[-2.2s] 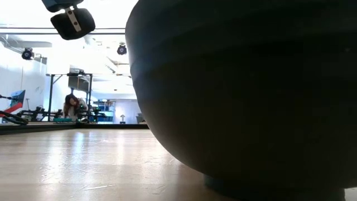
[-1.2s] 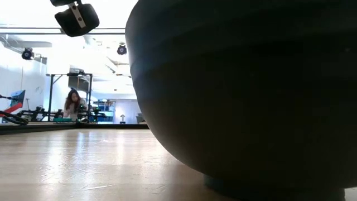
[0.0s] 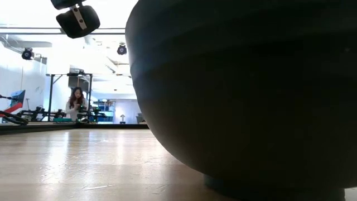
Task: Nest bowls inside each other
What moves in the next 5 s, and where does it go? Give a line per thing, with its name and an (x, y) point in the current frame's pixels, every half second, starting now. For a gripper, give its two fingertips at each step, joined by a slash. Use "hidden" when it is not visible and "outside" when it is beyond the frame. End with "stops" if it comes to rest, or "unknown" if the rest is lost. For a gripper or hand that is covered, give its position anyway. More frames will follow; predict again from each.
robot's left gripper: outside outside outside outside outside outside outside outside (78, 16)/(78, 16) (73, 20)/(73, 20) (70, 20)/(70, 20)
robot's right gripper: (204, 39)/(209, 46) (208, 46)/(209, 47) (208, 48)/(208, 48) (211, 51)/(211, 51) (211, 50)/(213, 53) (215, 52)/(218, 56) (210, 24)/(213, 29) outside outside outside outside/(301, 72)

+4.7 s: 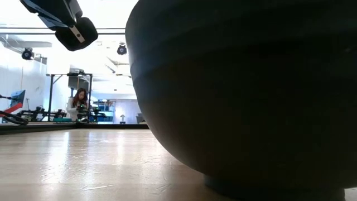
black ribbed bowl: (271, 89) (262, 86) (289, 67) (316, 62) (309, 46) (299, 58) (324, 92) (337, 109) (323, 116) (325, 116) (333, 114)
robot's left gripper: (71, 20)/(71, 20) (70, 20)/(70, 20) (70, 20)/(70, 20) (70, 21)/(70, 21) (73, 22)/(73, 22) outside outside outside outside outside (119, 1)/(119, 1)
robot's right gripper: outside/(319, 11) (333, 62)/(301, 68) (327, 37)/(325, 38) outside (306, 31)/(306, 31) outside outside (298, 24)/(298, 25) (304, 53)/(304, 63) (324, 94)/(318, 100) (335, 117)/(328, 119)

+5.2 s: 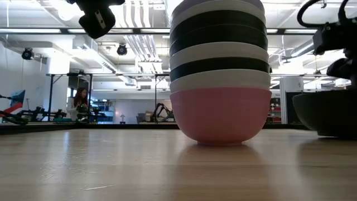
black ribbed bowl: (337, 113) hidden hidden hidden hidden (218, 8) (220, 18) (219, 19) (218, 21) (219, 23) (221, 25)
robot's left gripper: (119, 1)/(119, 1) (119, 1)/(119, 1) (119, 1)/(119, 1) (119, 0)/(119, 0) (119, 0)/(119, 0) (118, 0)/(118, 0) (118, 0)/(118, 0) (117, 0)/(117, 0) (122, 3)/(122, 3) outside outside
robot's right gripper: (331, 116)/(330, 116) (300, 60)/(299, 60) outside outside outside outside (232, 24)/(231, 24) (225, 3)/(218, 9) outside outside (231, 10)/(231, 10)

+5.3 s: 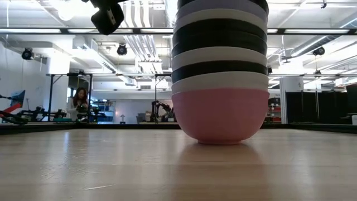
robot's left gripper: outside outside outside (184, 7)/(184, 7) (182, 10)/(182, 10) outside outside outside outside outside (82, 0)/(82, 0)
robot's right gripper: (236, 17)/(235, 18) outside/(233, 3) outside outside (216, 11)/(216, 20) outside outside outside outside outside outside

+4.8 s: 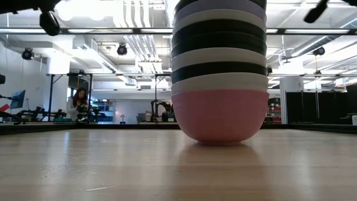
robot's left gripper: outside (84, 11)/(84, 11) (91, 30)/(91, 30) (73, 41)/(73, 41) (66, 37)/(66, 37) (71, 38)/(71, 38) stops
robot's right gripper: outside outside (277, 8)/(277, 8) (267, 38)/(266, 38) (264, 63)/(264, 63) stops

